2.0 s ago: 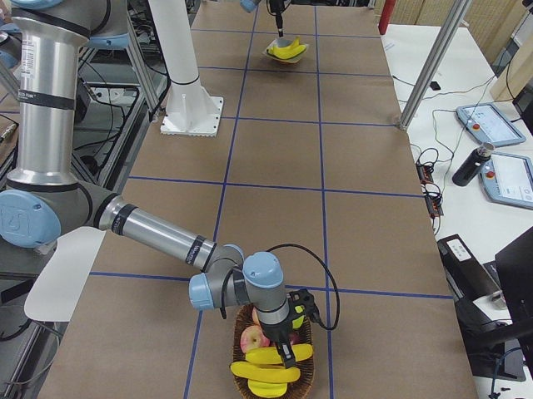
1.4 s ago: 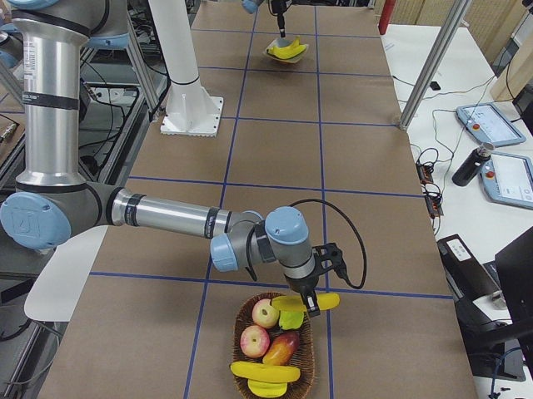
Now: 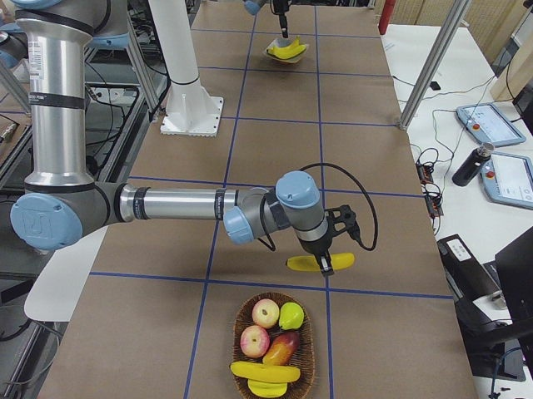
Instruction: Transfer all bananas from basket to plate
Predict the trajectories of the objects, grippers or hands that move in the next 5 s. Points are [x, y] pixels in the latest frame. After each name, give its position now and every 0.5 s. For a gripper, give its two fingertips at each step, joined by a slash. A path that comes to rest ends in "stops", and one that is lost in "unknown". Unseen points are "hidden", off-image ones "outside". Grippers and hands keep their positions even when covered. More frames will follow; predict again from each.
yellow banana: [321, 263] [324, 202] [327, 142] [325, 101] [318, 82] [311, 63] [305, 59] [299, 56] [294, 53] hidden hidden
robot's left gripper: [285, 40]/[284, 40] [289, 41]/[287, 39] [295, 43]/[293, 39] [299, 45]/[302, 38] [302, 46]/[309, 36] [304, 54]/[314, 42] [304, 58]/[315, 47] [305, 59]/[314, 49] [307, 58]/[312, 53] stops
robot's right gripper: [324, 259]/[329, 273] [334, 193]/[339, 206] [332, 134]/[338, 145] [320, 92]/[325, 103] [312, 72]/[315, 82] [309, 61]/[312, 71] [299, 51]/[302, 61] [296, 48]/[298, 59] [297, 49]/[300, 60] [297, 49]/[302, 69] [311, 73]/[314, 94]

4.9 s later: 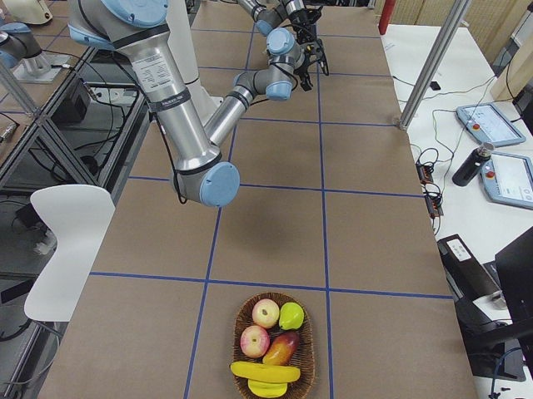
robot's left gripper: [308, 59]/[313, 55] [310, 53]/[315, 50] [301, 48]/[304, 48] [299, 48]/[303, 48] [297, 43]/[304, 43] [297, 28]/[301, 27] stops
robot's right gripper: [307, 65]/[311, 86] [322, 106]/[324, 127] [318, 145]/[323, 164] [317, 151]/[323, 171] [318, 154]/[324, 174] [313, 190]/[323, 211] [302, 263]/[315, 290] [284, 325]/[296, 358] [275, 348]/[283, 384] [266, 356]/[273, 392] [270, 364]/[274, 390]

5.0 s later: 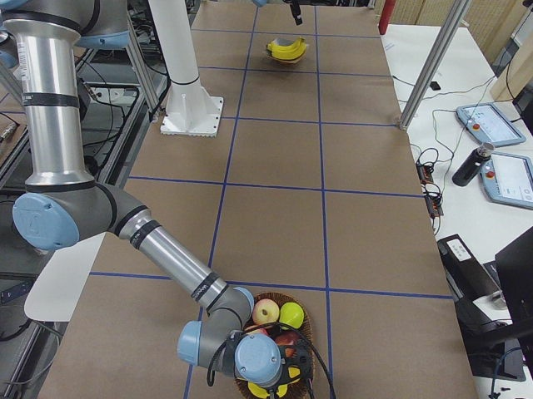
yellow banana: [265, 372] [274, 371] [294, 317] [315, 257] [329, 196] [331, 133] [326, 90] [313, 74] [300, 58] [296, 55] [294, 53]
robot's left gripper: [298, 27]/[299, 26] [297, 27]/[299, 26] [297, 27]/[299, 26] [298, 27]/[299, 26] [299, 28]/[300, 26] [303, 28]/[304, 25] [308, 28]/[308, 21] [297, 39]/[295, 30] [284, 49]/[281, 38] [275, 54]/[272, 43] [274, 55]/[271, 45]
robot's right gripper: [271, 364]/[275, 389] [280, 362]/[283, 380] [304, 340]/[308, 358] [329, 271]/[331, 287] [336, 181]/[335, 194] [339, 115]/[337, 127] [328, 83]/[325, 93] [308, 63]/[306, 73] [298, 53]/[296, 63] [297, 49]/[294, 58] [294, 48]/[292, 58]

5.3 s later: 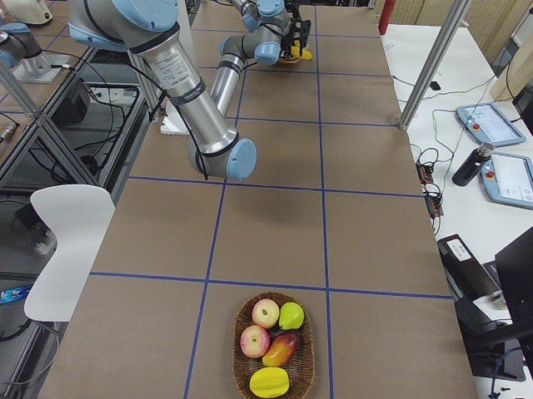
yellow banana: [293, 52] [291, 51] [290, 50] [289, 45] [288, 35] [287, 25] [284, 27] [283, 32] [283, 38] stops
robot's left gripper: [274, 55]/[271, 45] [275, 55]/[272, 46] [277, 55]/[276, 51] [277, 54]/[276, 50] [285, 42]/[285, 41] [280, 31]/[279, 32] [276, 33]/[276, 35] [277, 34]/[276, 36] [282, 28]/[279, 34] [287, 8]/[283, 15] outside
robot's right gripper: [293, 47]/[291, 57] [291, 46]/[289, 55] [291, 41]/[288, 54] [297, 35]/[293, 58] [312, 73]/[309, 94] [316, 111]/[315, 131] [316, 136]/[319, 156] [317, 141]/[320, 162] [316, 145]/[320, 166] [311, 158]/[315, 180] [304, 174]/[308, 198]

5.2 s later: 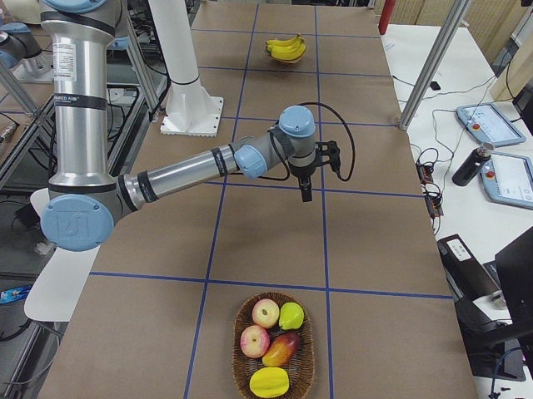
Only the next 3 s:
robot's right gripper: [303, 178]/[307, 202] [295, 202]/[299, 228] [278, 236]/[279, 264] [268, 250]/[270, 278] [269, 250]/[270, 278] [269, 249]/[271, 277] [267, 253]/[268, 281]

